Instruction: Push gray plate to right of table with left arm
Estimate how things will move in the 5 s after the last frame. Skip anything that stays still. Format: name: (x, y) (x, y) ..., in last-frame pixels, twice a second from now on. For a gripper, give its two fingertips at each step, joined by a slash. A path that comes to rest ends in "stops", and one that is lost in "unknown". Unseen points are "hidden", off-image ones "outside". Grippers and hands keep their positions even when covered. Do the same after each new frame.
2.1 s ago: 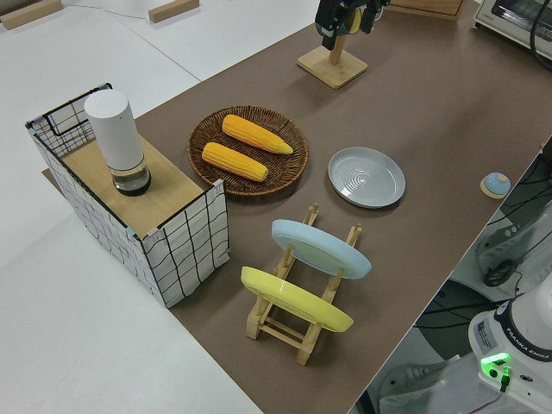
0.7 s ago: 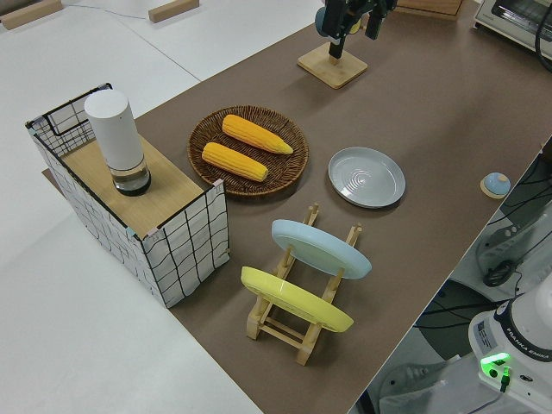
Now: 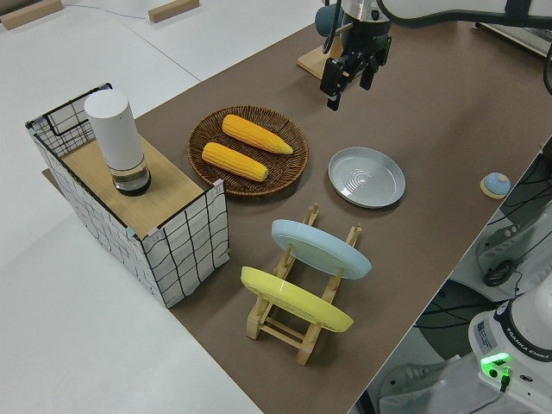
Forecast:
gray plate: (367, 177) (367, 177) (367, 176) (368, 176) (368, 175) (375, 167) (385, 156) (395, 145) (412, 130) (431, 115) (449, 99)
black robot gripper: (333, 110)/(366, 89) (328, 156)/(357, 134) (331, 178)/(354, 159) (338, 188)/(355, 174) (345, 198)/(356, 188) (356, 192)/(364, 184) (368, 180)/(375, 173) (380, 168)/(385, 163) (401, 153)/(405, 148) (424, 138)/(427, 133) (446, 123)/(449, 118)

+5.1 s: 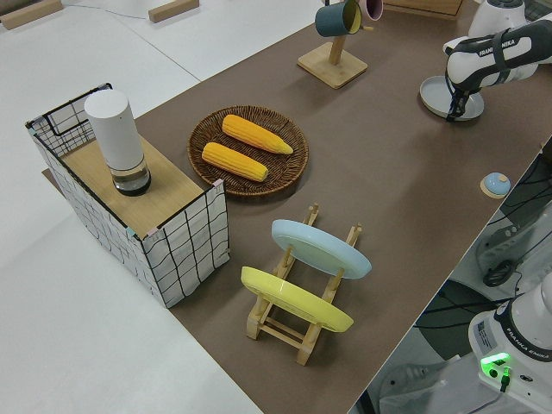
gray plate: (452, 97) (456, 95) (461, 92) stops
black robot gripper: (449, 121)/(452, 116) (454, 118)/(457, 111) (458, 116)/(462, 107) (459, 113)/(465, 101) (453, 109)/(461, 90) (442, 99)/(454, 78) (426, 84)/(440, 66) (406, 82)/(425, 64) (380, 78)/(404, 58) (355, 73)/(383, 53) (332, 70)/(365, 47)

